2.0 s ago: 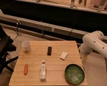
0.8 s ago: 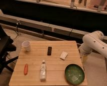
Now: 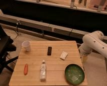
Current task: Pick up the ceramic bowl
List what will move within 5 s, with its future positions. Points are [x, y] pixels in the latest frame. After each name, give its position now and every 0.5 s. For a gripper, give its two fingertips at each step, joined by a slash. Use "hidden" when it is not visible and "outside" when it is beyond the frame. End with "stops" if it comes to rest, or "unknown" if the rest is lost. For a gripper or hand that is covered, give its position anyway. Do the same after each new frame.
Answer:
robot's right gripper: [83, 62]/[80, 50] [83, 64]/[80, 52] [83, 66]/[78, 54] [83, 67]/[78, 55] [83, 69]/[76, 57] [82, 71]/[75, 59] [82, 72]/[75, 60] [81, 73]/[75, 61] [81, 74]/[74, 62] stops

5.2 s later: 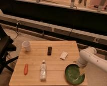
green ceramic bowl: [75, 74] [75, 74] [75, 74] [75, 74] [75, 74] [75, 74] [75, 74] [75, 74] [75, 76] [77, 78] [78, 77]
robot's right gripper: [81, 75]/[74, 63] [80, 75]/[74, 64] [80, 75]/[74, 64] [80, 75]/[74, 64] [80, 75]/[74, 64] [80, 75]/[74, 64] [80, 75]/[74, 64] [79, 74]/[74, 65] [79, 73]/[75, 65] [78, 71]/[76, 67] [78, 69]/[77, 66]

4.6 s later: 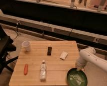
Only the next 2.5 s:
green ceramic bowl: [77, 79] [78, 77] [80, 75] [80, 73] [80, 73] [79, 72]
robot's right gripper: [78, 70]/[76, 67] [78, 68]/[77, 65] [78, 67]/[76, 63] [78, 65]/[76, 62] [78, 64]/[76, 61] [78, 64]/[76, 60]

